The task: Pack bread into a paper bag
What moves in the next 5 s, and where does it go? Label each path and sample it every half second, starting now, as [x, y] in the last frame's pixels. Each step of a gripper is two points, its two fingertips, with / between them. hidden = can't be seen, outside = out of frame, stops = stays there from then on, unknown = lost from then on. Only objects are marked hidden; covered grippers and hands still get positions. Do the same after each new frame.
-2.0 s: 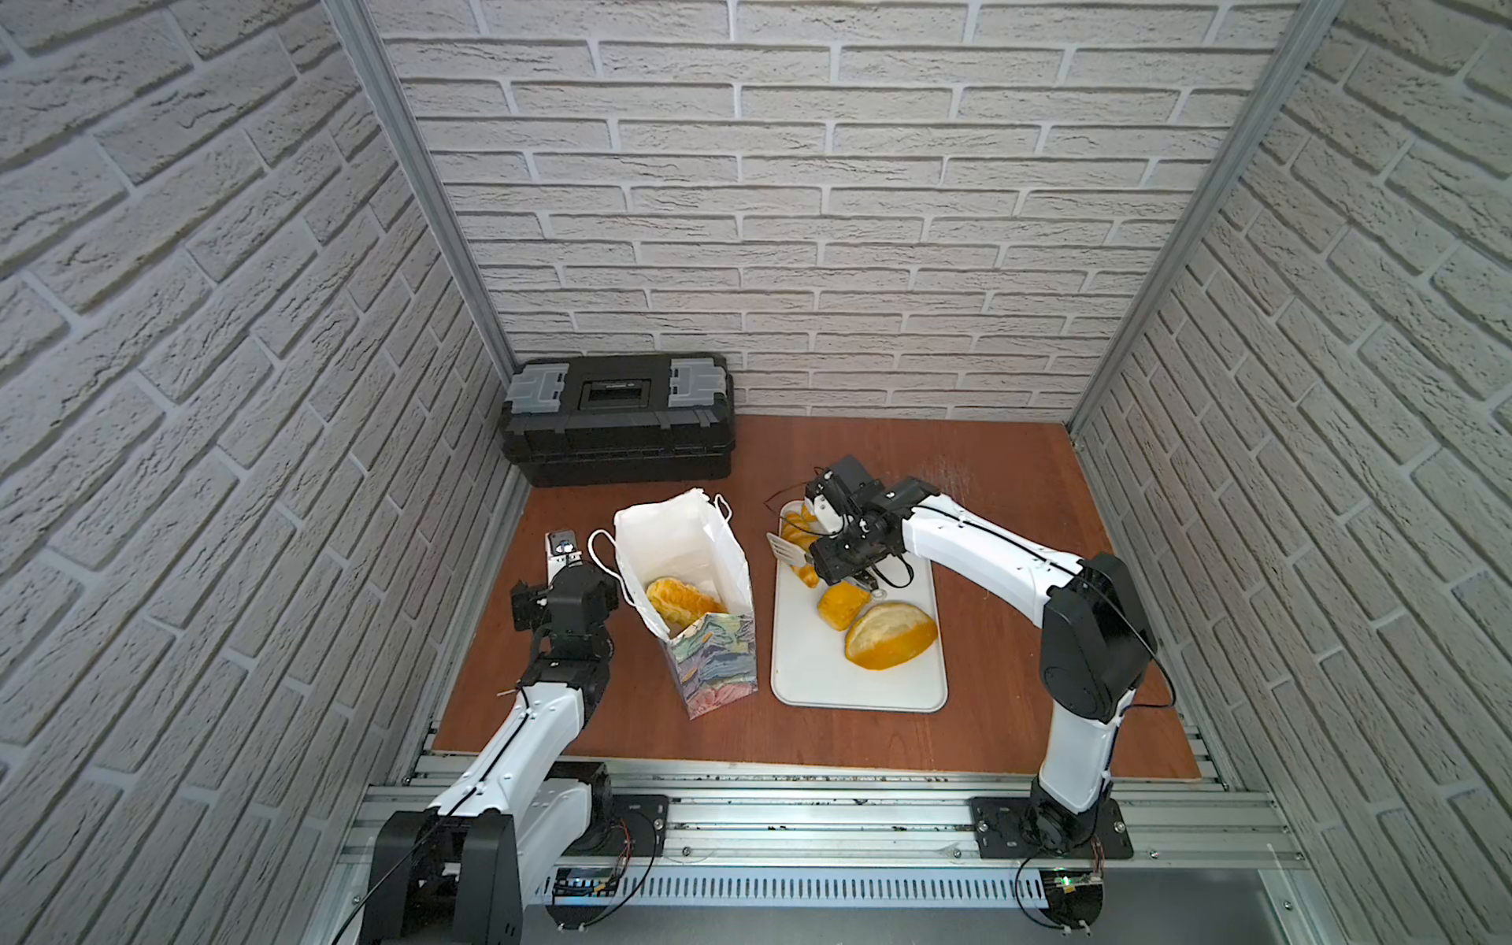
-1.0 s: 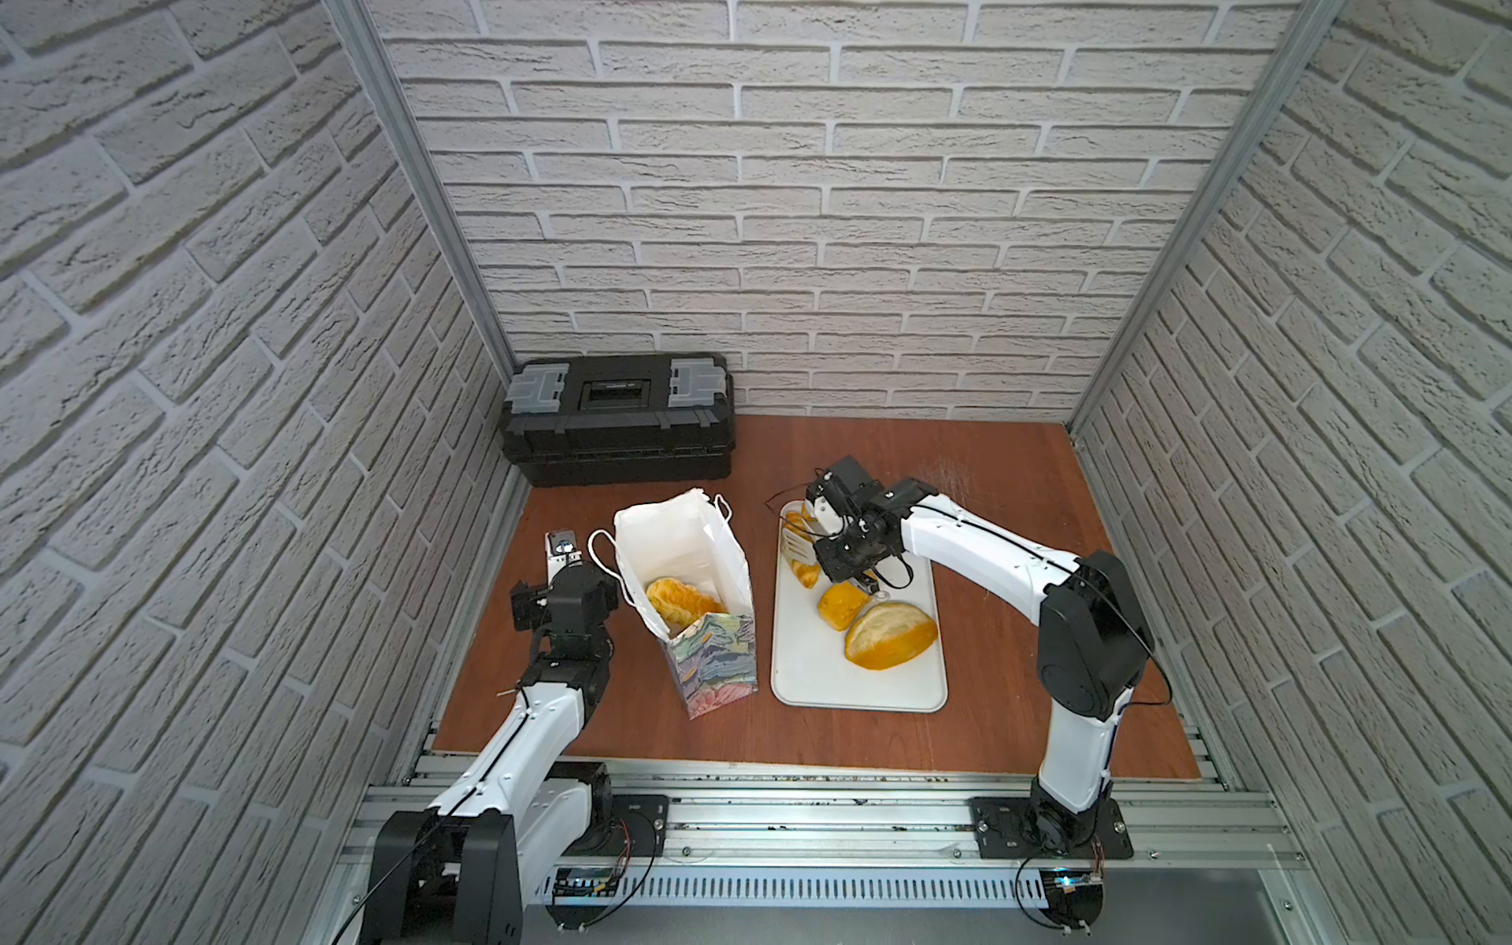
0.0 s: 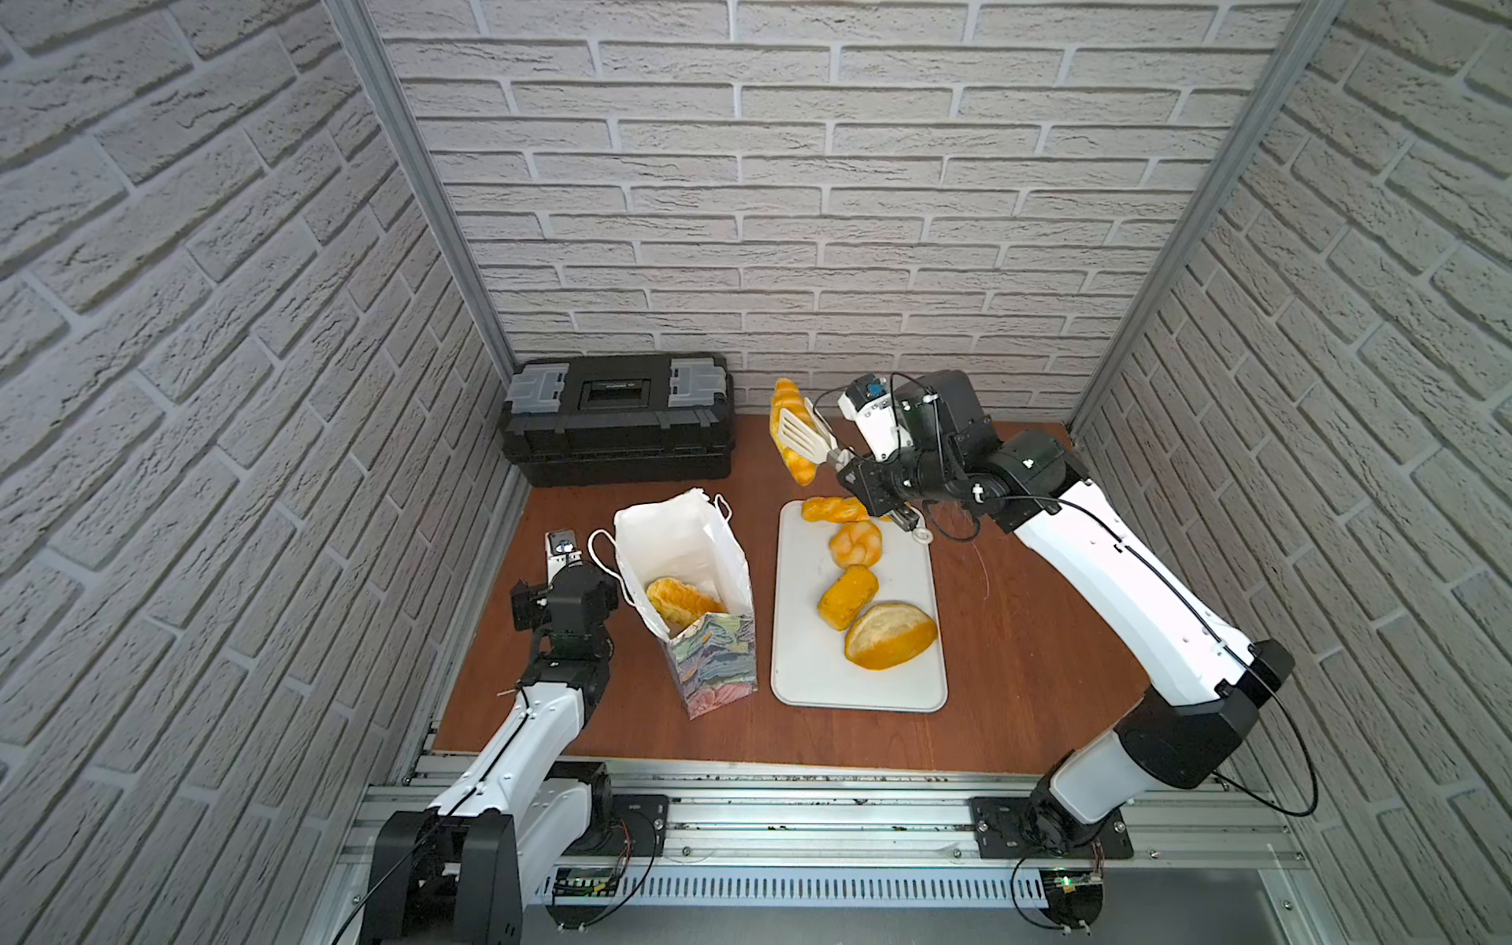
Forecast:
white-tipped metal tongs: [850, 472] [817, 483] [784, 493] [751, 503] [749, 533] [747, 558] [746, 563] [744, 565] [745, 556] [749, 510] [786, 469]
golden croissant: [794, 430] [751, 442] [707, 454] [664, 465] [667, 498] [670, 526] [676, 532] [678, 546] [686, 595] [688, 605] [690, 610]
robot's right gripper: [841, 478]/[852, 471] [807, 462]/[819, 452] [778, 496]/[789, 483] [752, 521]/[763, 507] [741, 550]/[750, 536] [747, 566]/[756, 553] [746, 577]/[762, 556] [745, 579]/[763, 554] [743, 581]/[764, 553] [736, 545]/[758, 514] [779, 481]/[807, 453]

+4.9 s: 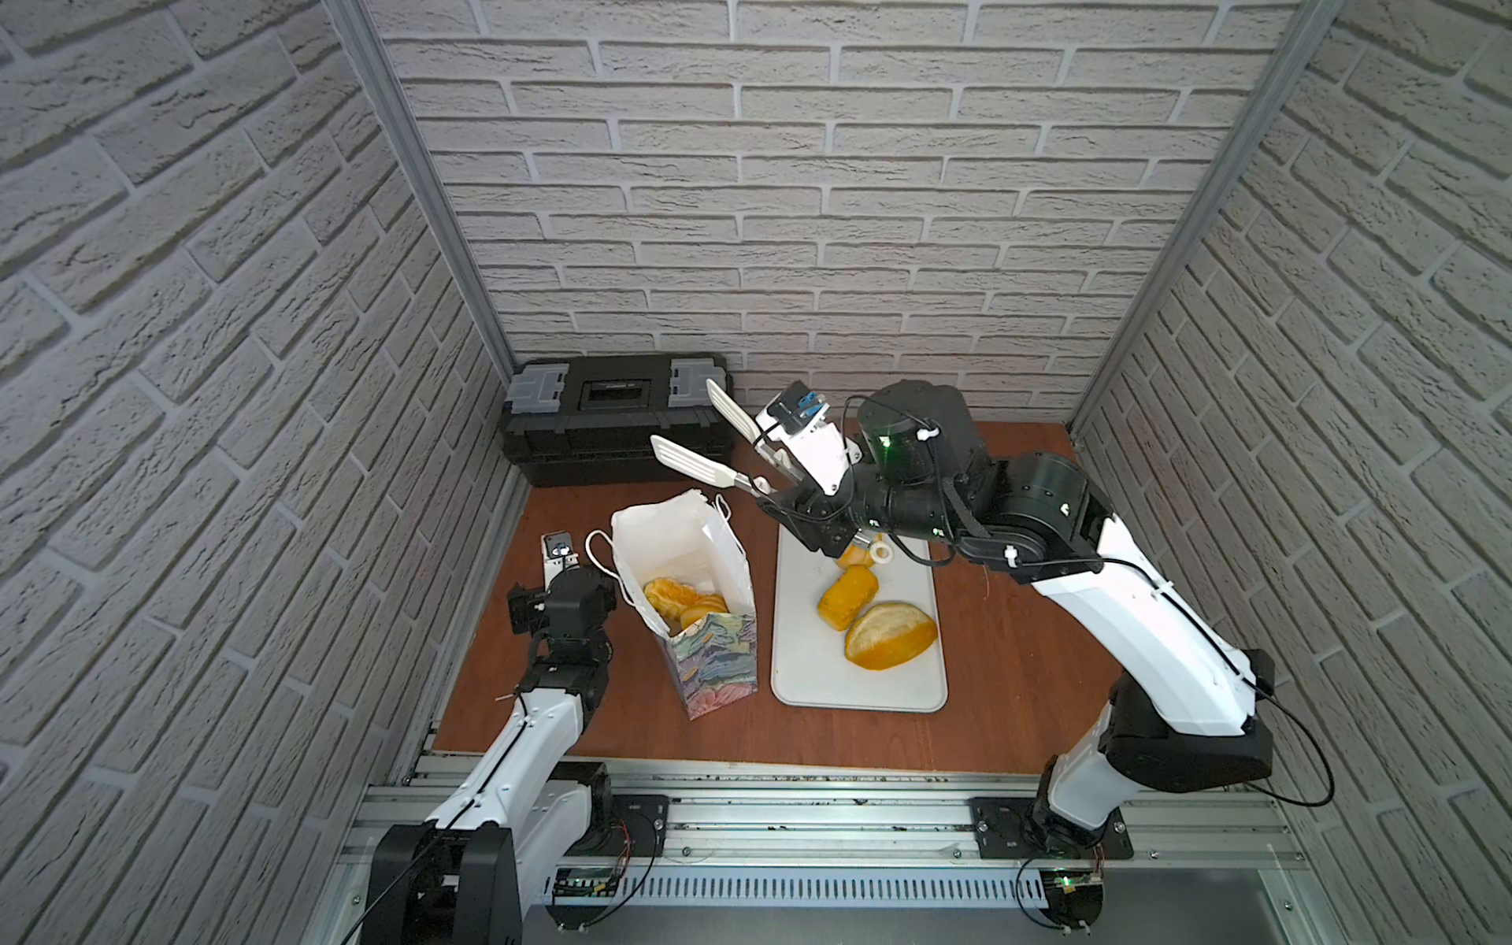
white-tipped metal tongs: [765, 475] [868, 448] [893, 508] [893, 558] [893, 580] [891, 598] stops
robot's right gripper: [764, 498]/[791, 467] [858, 450]/[891, 430] [871, 524]/[901, 509] [876, 568]/[904, 557] [880, 609]/[909, 599] [875, 615]/[905, 604] [874, 617]/[905, 606] [869, 620]/[898, 610] stops

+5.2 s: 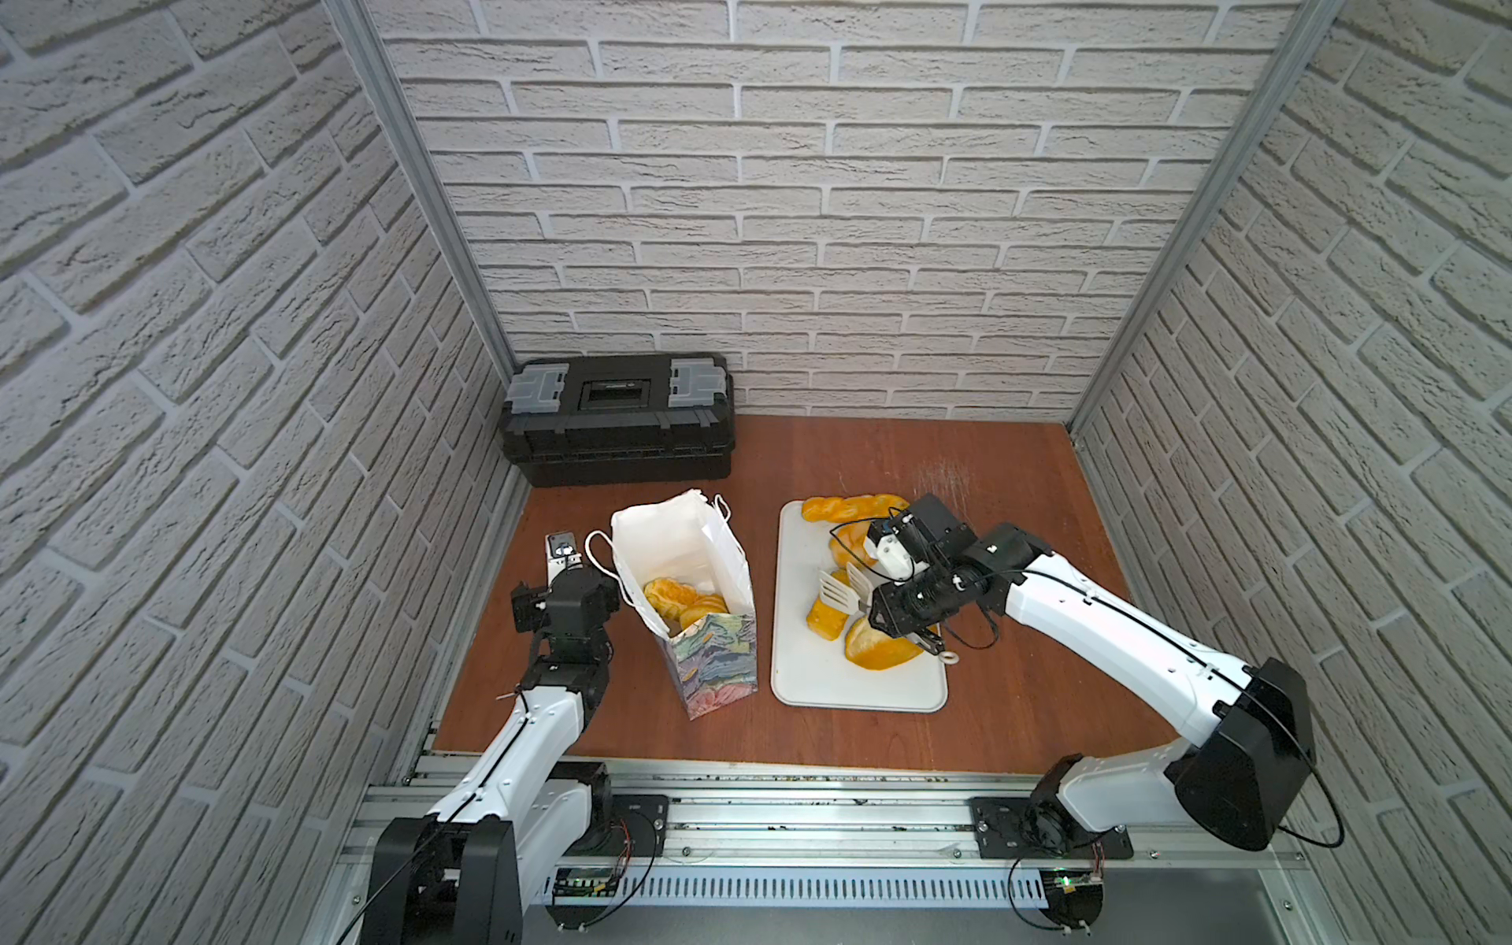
white-tipped metal tongs: [888, 605] [896, 609] [904, 613] [899, 606] [883, 579] [875, 584] [843, 643] [829, 656] [819, 659] stops
robot's right gripper: [872, 623]/[891, 616] [880, 638]/[899, 632] [893, 631]/[903, 628] [894, 624]/[905, 620] [862, 598]/[872, 595] [863, 587]/[881, 580] [831, 605]/[866, 586] [838, 618]/[873, 600] [843, 656]/[871, 634] [834, 695]/[859, 674] [817, 700]/[839, 679]

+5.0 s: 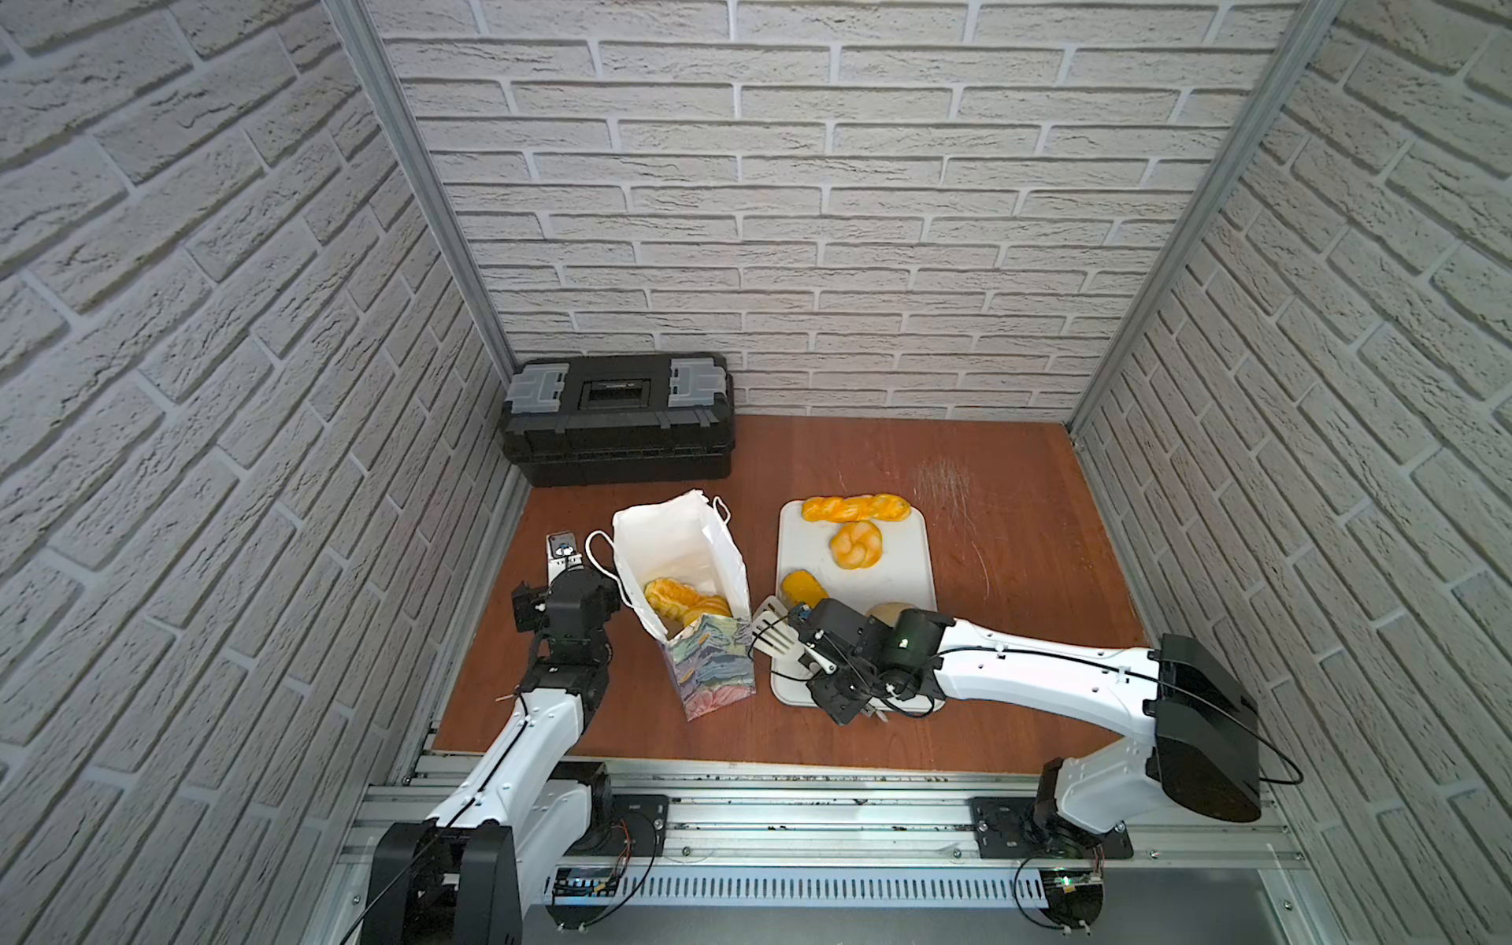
white-tipped metal tongs: [815, 659] [810, 657] [820, 633] [877, 585] [911, 574] [936, 574] [961, 574] [969, 569] [977, 564] [984, 558] [988, 551]
robot's right gripper: [817, 700]/[839, 679] [821, 679]/[831, 670] [835, 661]/[843, 654] [868, 599]/[878, 594] [920, 600]/[930, 598] [934, 603]/[942, 604] [954, 591]/[962, 594] [954, 596]/[961, 601] [953, 583]/[958, 587] [982, 571]/[985, 576] [978, 569]/[979, 574]

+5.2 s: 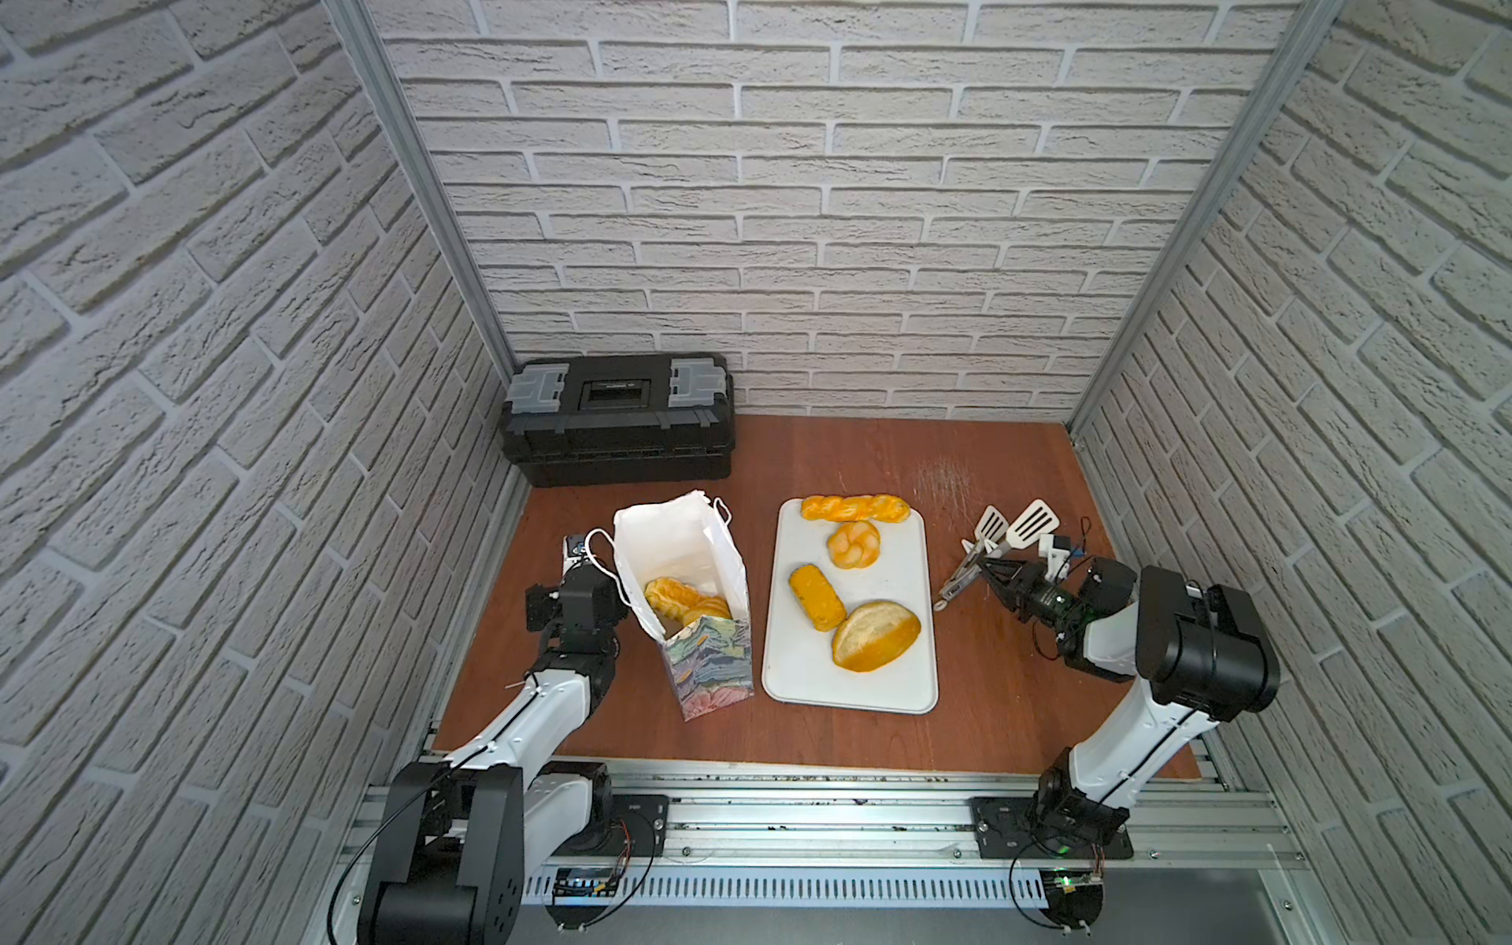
white-tipped metal tongs: [990, 548] [988, 533] [983, 520] [976, 527] [969, 535] [964, 543] [956, 545] [925, 530] [890, 519] [875, 535] [861, 551]
robot's right gripper: [980, 561]/[980, 566] [988, 537]/[988, 540] [974, 527]/[974, 529] [949, 506]/[949, 508] [948, 521]/[949, 523] [954, 555]/[957, 556] [953, 559]/[956, 560] [912, 538]/[913, 539] [883, 532]/[884, 533] [893, 548]/[901, 551] [913, 574]/[926, 577]

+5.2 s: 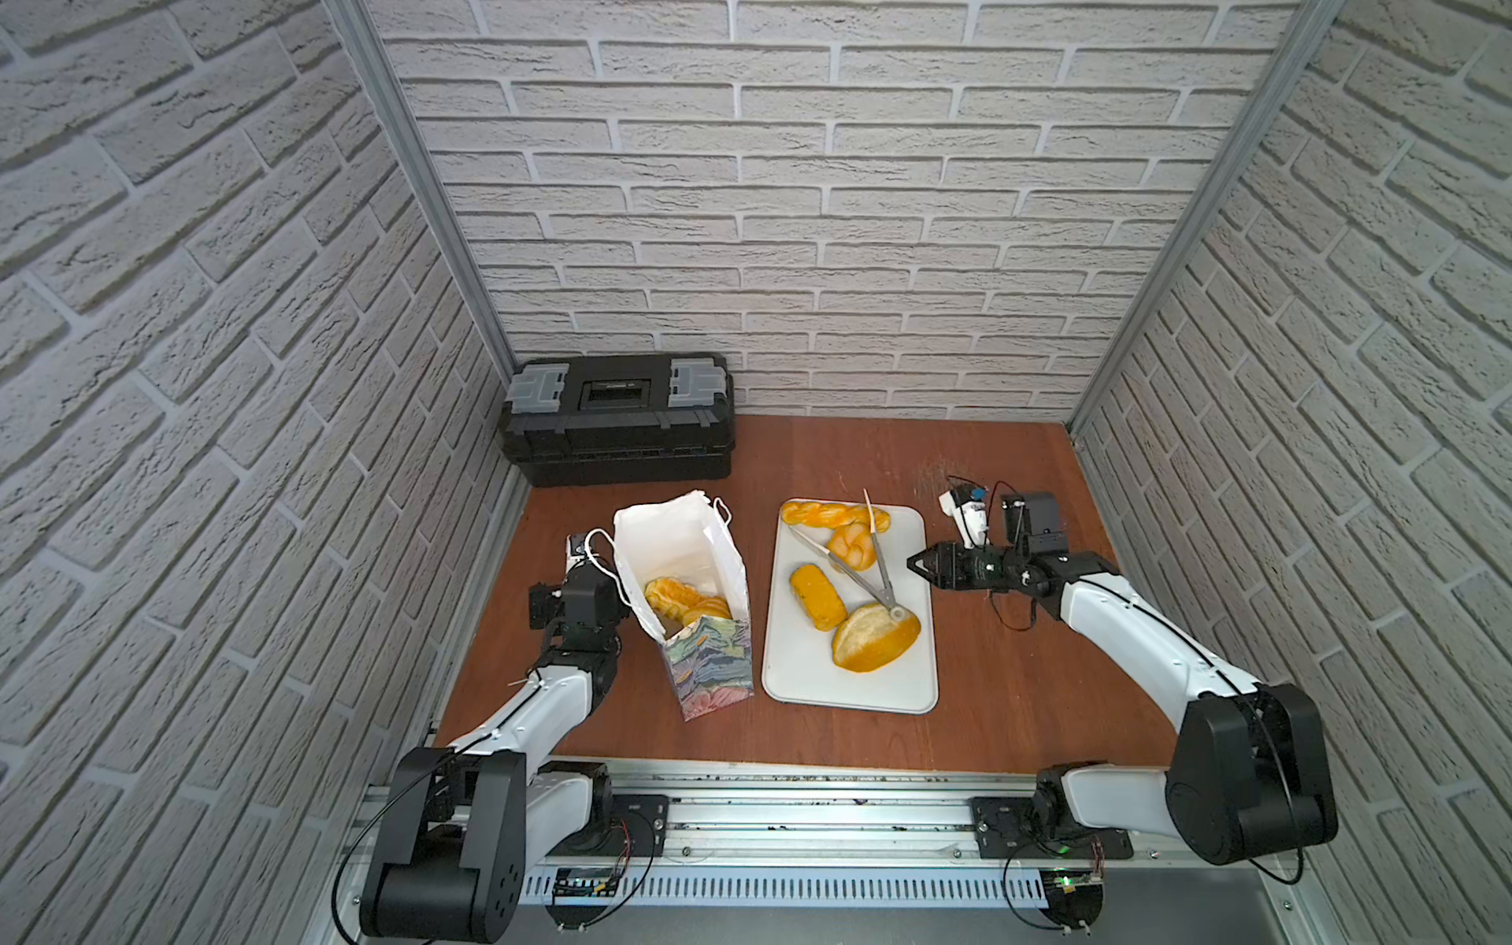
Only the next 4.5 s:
robot's right gripper: [909, 564]/[922, 564] [891, 582]/[904, 584] [884, 575]/[899, 574] [871, 575]/[899, 560] [865, 591]/[893, 573] [858, 584]/[889, 564] [853, 590]/[885, 568] stops

